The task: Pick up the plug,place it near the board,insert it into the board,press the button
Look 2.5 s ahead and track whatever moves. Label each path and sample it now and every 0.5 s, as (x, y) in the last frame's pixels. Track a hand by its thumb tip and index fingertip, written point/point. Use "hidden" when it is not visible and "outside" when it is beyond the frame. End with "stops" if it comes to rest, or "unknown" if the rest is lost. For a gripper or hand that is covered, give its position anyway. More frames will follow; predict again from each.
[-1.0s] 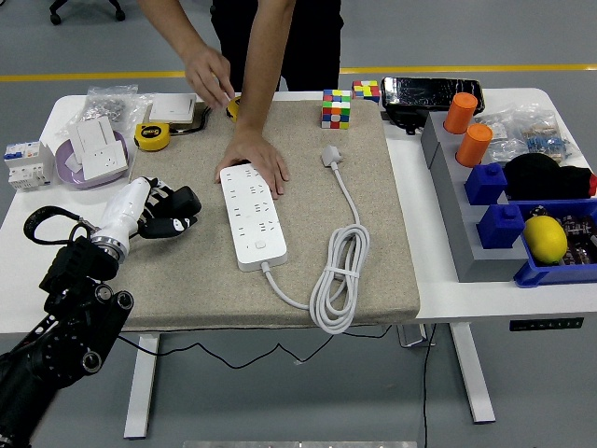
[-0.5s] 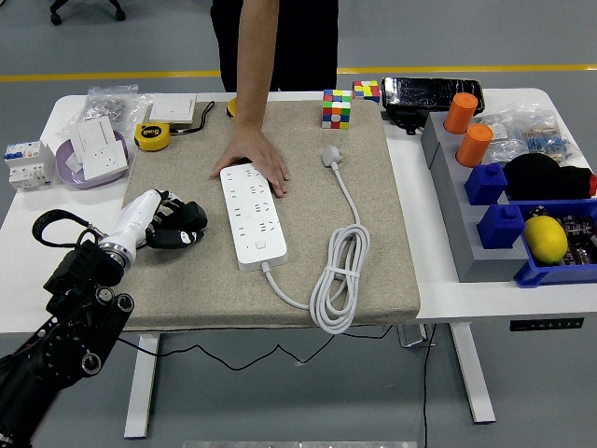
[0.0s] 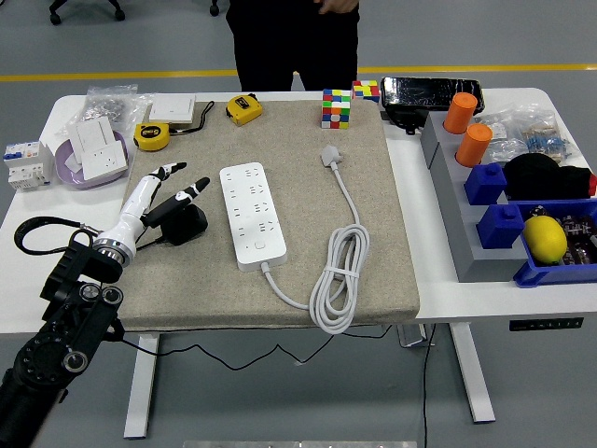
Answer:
black and white robot hand: (207, 180)/(185, 165) (128, 136)/(150, 137) (61, 133)/(101, 133) (76, 136)/(108, 136) (82, 136)/(110, 137) (85, 134)/(111, 135)

